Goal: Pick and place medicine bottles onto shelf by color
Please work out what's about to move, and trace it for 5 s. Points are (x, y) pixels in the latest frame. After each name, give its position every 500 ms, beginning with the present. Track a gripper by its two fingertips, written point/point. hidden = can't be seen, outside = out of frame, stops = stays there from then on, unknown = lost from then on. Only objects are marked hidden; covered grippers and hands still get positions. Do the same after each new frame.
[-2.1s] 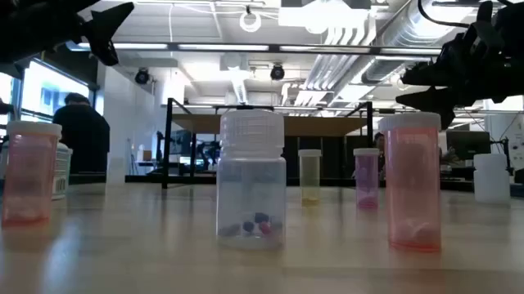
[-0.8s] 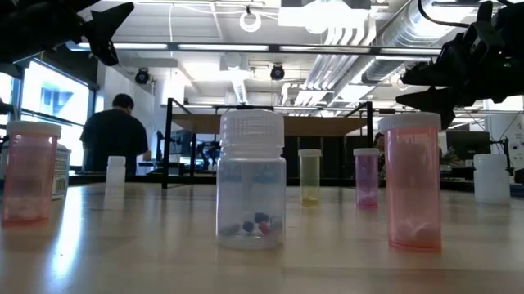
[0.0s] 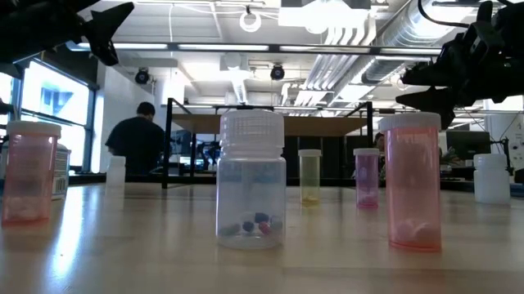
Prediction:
robot's left gripper: (135, 4)/outside (135, 4)/outside (135, 4)/outside (136, 7)/outside (141, 22)/(134, 3) (139, 30)/(135, 7) (144, 10)/outside (128, 28)/(139, 20) (114, 85)/(129, 81) (107, 112)/(125, 110) (103, 127)/(117, 126)
robot's right gripper: (401, 84)/(396, 101) (401, 84)/(396, 101) (401, 84)/(396, 101) (401, 84)/(396, 102) (400, 83)/(396, 103) (393, 78)/(393, 100) (399, 32)/(397, 54) (411, 3)/(410, 25) outside/(411, 5) (395, 1)/(399, 22) outside/(397, 20)

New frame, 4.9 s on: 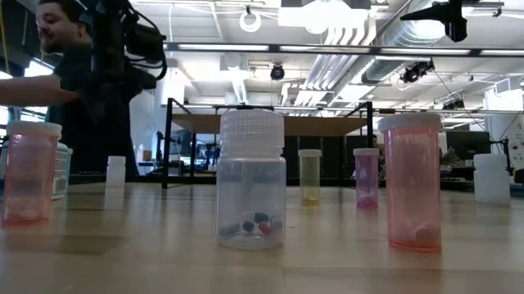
small white bottle: (115, 171) (115, 171) (115, 171) (115, 171) (115, 171) (116, 169) (118, 159) (127, 123) (148, 81) (173, 50) (198, 64)
robot's left gripper: (100, 126)/(116, 125) (106, 137)/(116, 137) (113, 149)/(123, 150) (113, 159)/(122, 161) (114, 162)/(121, 164) (114, 162)/(120, 163) (112, 153)/(117, 154) (126, 113)/(132, 113) (145, 71)/(152, 70) (169, 39)/(175, 37) (197, 62)/(203, 59)
robot's right gripper: outside/(397, 20) outside/(397, 20) outside/(397, 20) outside/(397, 20) outside/(397, 20) outside/(397, 20) (395, 8)/(400, 28) (397, 17)/(403, 36) (397, 17)/(403, 36) (395, 20)/(401, 38) (392, 23)/(399, 41)

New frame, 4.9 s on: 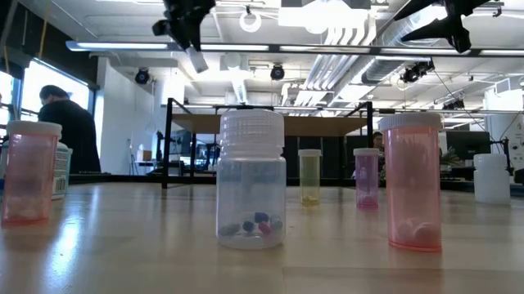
small white bottle: (196, 60) (205, 83) (207, 96) (209, 100) (209, 102) stops
robot's left gripper: (192, 56)/(199, 53) (204, 82)/(211, 80) (204, 91)/(211, 88) (204, 95)/(212, 93) (204, 99)/(211, 96) (203, 99)/(212, 96) (204, 97)/(213, 94) (205, 96)/(215, 92) (201, 81)/(211, 76) (216, 40)/(226, 31) (216, 39)/(226, 26)
robot's right gripper: (392, 23)/(399, 41) (388, 29)/(395, 46) (384, 34)/(392, 51) (384, 33)/(392, 50) (385, 32)/(391, 49) (385, 32)/(392, 49) (385, 32)/(392, 49) (385, 32)/(392, 49) (385, 32)/(392, 49) (387, 20)/(389, 40) (418, 46)/(422, 67)

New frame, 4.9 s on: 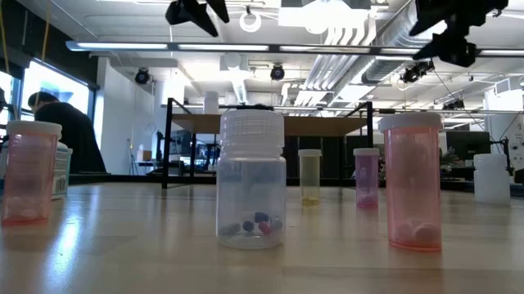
plain white bottle: (491, 179) (491, 179) (491, 179) (491, 179) (491, 179) (491, 179) (489, 179) (489, 179) (464, 150) (389, 91) (339, 53)
robot's left gripper: (217, 36)/(227, 24) (230, 32)/(238, 15) outside outside outside outside outside outside outside (237, 3)/outside (236, 17)/outside
robot's right gripper: (411, 40)/(415, 61) (449, 68)/(461, 88) (475, 96)/(499, 108) (484, 112)/(508, 119) (480, 124)/(505, 129) (480, 136)/(504, 139) (474, 160)/(497, 158) (477, 173)/(498, 170) (478, 154)/(493, 154) (374, 71)/(385, 79) (331, 40)/(337, 46)

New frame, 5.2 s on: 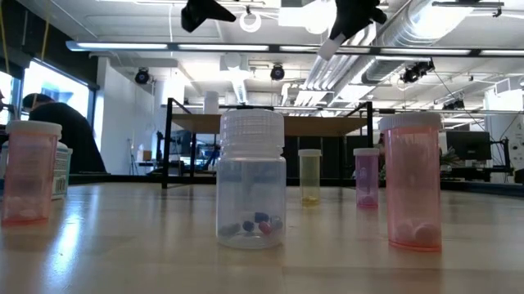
plain white bottle: (332, 46) (338, 79) (341, 96) (344, 101) stops
robot's left gripper: (235, 20)/(239, 2) (231, 27)/(236, 10) (229, 29)/(234, 11) (229, 27)/(233, 9) (224, 32)/(228, 14) (203, 43)/(208, 25) (142, 39)/(139, 18) (72, 10)/outside (45, 37)/(23, 12) (35, 76)/(13, 56) (48, 108)/(24, 96)
robot's right gripper: (332, 41)/(337, 43) (342, 77)/(345, 78) (345, 95)/(347, 96) (345, 97)/(348, 98) (339, 97)/(343, 99) (325, 80)/(330, 81) (319, 67)/(325, 70) (326, 54)/(335, 60) (334, 6)/(344, 19) outside/(348, 1) outside

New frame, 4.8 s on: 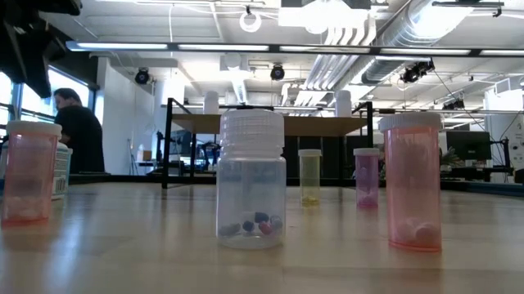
white bottle with barcode label: (34, 164) (34, 164) (34, 164) (43, 148) (51, 132) (103, 98) (166, 60) (205, 43) (208, 63) (211, 83) (210, 95)
robot's left gripper: (45, 98)/(21, 85) (44, 124)/(21, 114) (50, 136)/(28, 131) (46, 147)/(30, 146) (54, 126)/(40, 119) (143, 68)/(139, 57) (202, 31)/(204, 24) (195, 35)/(199, 34) (204, 61)/(207, 59) (208, 80)/(210, 77) (206, 89)/(208, 86)
robot's right gripper: outside outside outside outside outside/(348, 0) outside/(345, 2) (326, 10)/(338, 19) (325, 22)/(335, 28) (330, 29)/(341, 34) (331, 30)/(342, 34) (335, 32)/(346, 37)

